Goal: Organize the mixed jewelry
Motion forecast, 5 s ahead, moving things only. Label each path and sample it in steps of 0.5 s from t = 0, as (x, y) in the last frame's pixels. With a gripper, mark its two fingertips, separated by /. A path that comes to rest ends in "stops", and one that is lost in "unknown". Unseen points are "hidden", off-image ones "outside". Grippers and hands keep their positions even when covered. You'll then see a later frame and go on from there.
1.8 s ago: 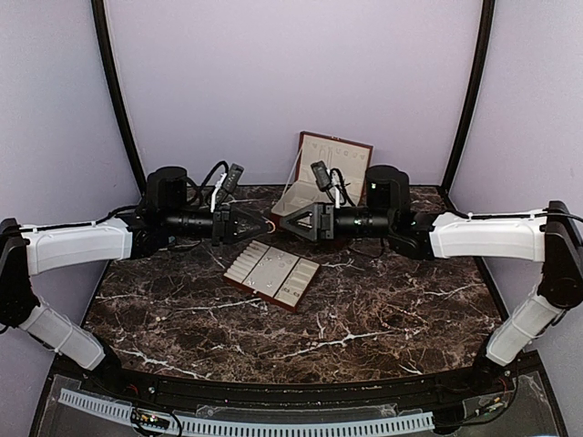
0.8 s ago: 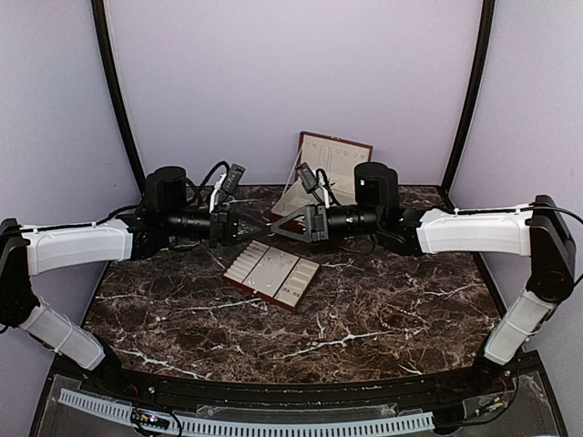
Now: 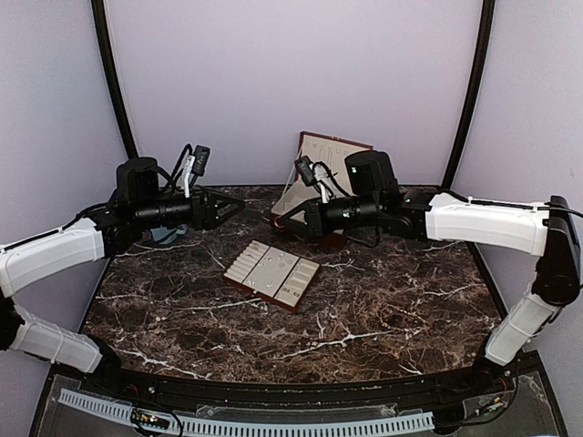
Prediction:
small gold ring: (278, 222) hidden hidden hidden hidden hidden hidden hidden hidden hidden (250, 259)
robot's left gripper: (231, 199)/(243, 204) (181, 191)/(198, 189) (168, 190)/(189, 189) (164, 190)/(185, 189) stops
robot's right gripper: (281, 222)/(281, 222) (267, 243)/(267, 242) (259, 253)/(259, 253) (251, 251)/(252, 251) (249, 255)/(249, 254) (248, 256)/(248, 256) (247, 259)/(247, 259) (250, 259)/(250, 259) (250, 262)/(253, 257) (248, 256)/(257, 249) (248, 249)/(251, 247)

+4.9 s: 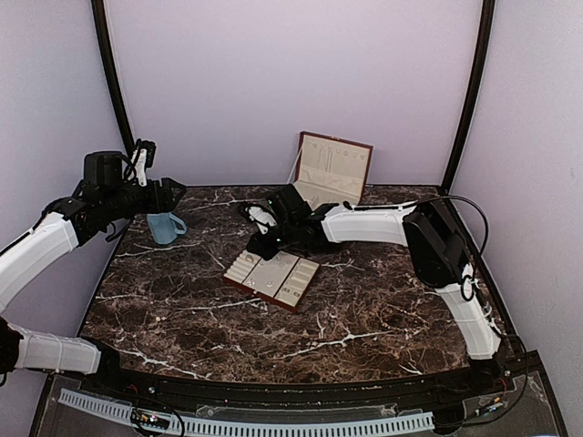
robot's left gripper: (164, 190)/(185, 189) (164, 190)/(185, 189) (164, 191)/(186, 190) (164, 191)/(186, 190) (164, 191)/(186, 190) (164, 191)/(186, 190) (164, 191)/(186, 190) (164, 191)/(186, 190) (157, 185)/(180, 184) (158, 189)/(184, 189) (159, 173)/(185, 173)
robot's right gripper: (248, 250)/(251, 247) (249, 250)/(250, 249) (249, 256)/(250, 256) (249, 258)/(249, 257) (248, 260)/(248, 259) (247, 260)/(248, 259) (247, 261)/(252, 257) (241, 232)/(250, 225) (273, 230)/(286, 223) (333, 228)/(348, 225) (381, 248)/(394, 248)

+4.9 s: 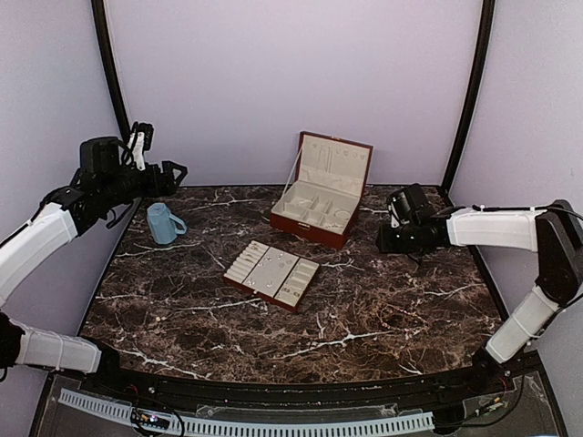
thin metal bracelet: (386, 261) (386, 261) (386, 261) hidden hidden hidden (381, 252) (366, 225) (348, 194) (340, 195) (331, 195)
robot's left gripper: (160, 171)/(186, 171) (155, 178)/(182, 180) (154, 178)/(181, 179) (154, 178)/(181, 179) (154, 178)/(181, 179) (154, 179)/(181, 180) (154, 179)/(181, 181) (151, 180)/(178, 181) (150, 179)/(177, 180) stops
robot's right gripper: (377, 242)/(390, 242) (388, 259)/(400, 259) (386, 258)/(396, 258) (384, 263)/(393, 262) (384, 264)/(387, 264) (386, 263)/(386, 263) (387, 251)/(387, 251) (378, 227)/(378, 227) (357, 192)/(357, 192) (348, 192)/(348, 192) (339, 192)/(339, 192)

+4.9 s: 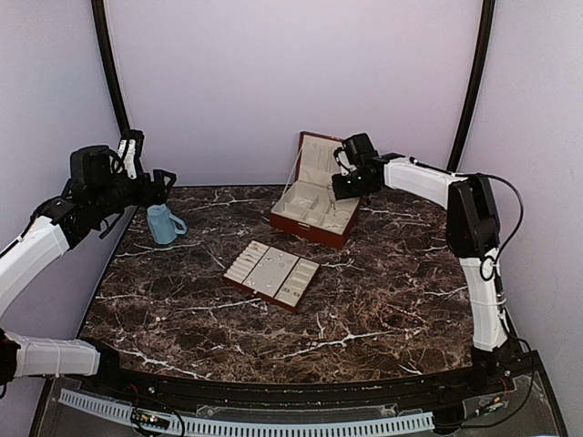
thin metal bracelet: (332, 195) (330, 195) (327, 190) (324, 197) (322, 197) (321, 195) (321, 194) (321, 196) (322, 203) (321, 206) (321, 208)
robot's right gripper: (340, 191)/(340, 191) (338, 193)/(338, 193) (333, 184)/(333, 184) (331, 193)/(331, 193) (328, 198)/(328, 198) (326, 192)/(326, 192) (326, 190)/(326, 190) (326, 192)/(326, 192) (329, 198)/(329, 198) (327, 199)/(332, 199) (327, 198)/(334, 199)

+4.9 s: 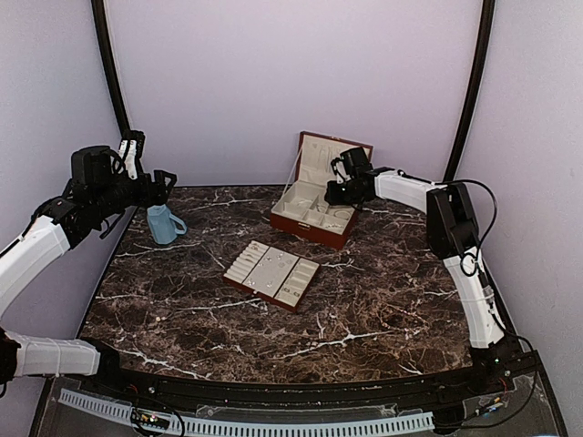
robot's right gripper: (326, 198)/(333, 199) (343, 185)/(352, 186) (369, 202)/(380, 202) (402, 245)/(415, 246) (413, 277)/(423, 278) (410, 274)/(415, 274) (408, 277)/(414, 277) (400, 274)/(406, 275) (369, 267)/(374, 267) (380, 262)/(386, 262) (369, 256)/(376, 254)

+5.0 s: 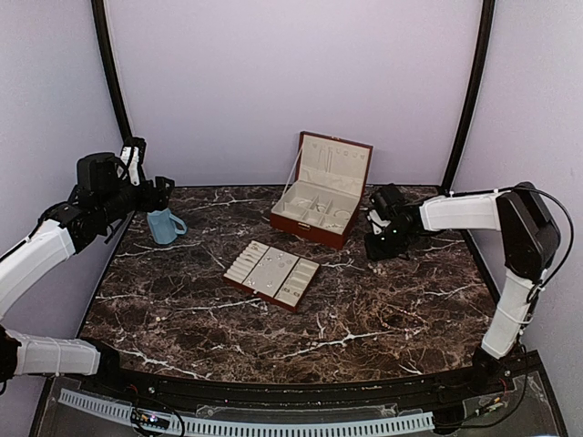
small chain with pale charms: (376, 268) (376, 268) (376, 268) (376, 268) (372, 266) (364, 263) (357, 255) (347, 232) (338, 219) (330, 211) (322, 206)
robot's right gripper: (368, 256)/(375, 255) (367, 263)/(372, 262) (368, 266)/(373, 265) (369, 268)/(374, 266) (368, 269)/(371, 268) (363, 263)/(364, 263) (355, 250)/(356, 250) (345, 219)/(346, 219) (339, 202)/(340, 202) (334, 193)/(335, 193) (321, 197)/(322, 196)

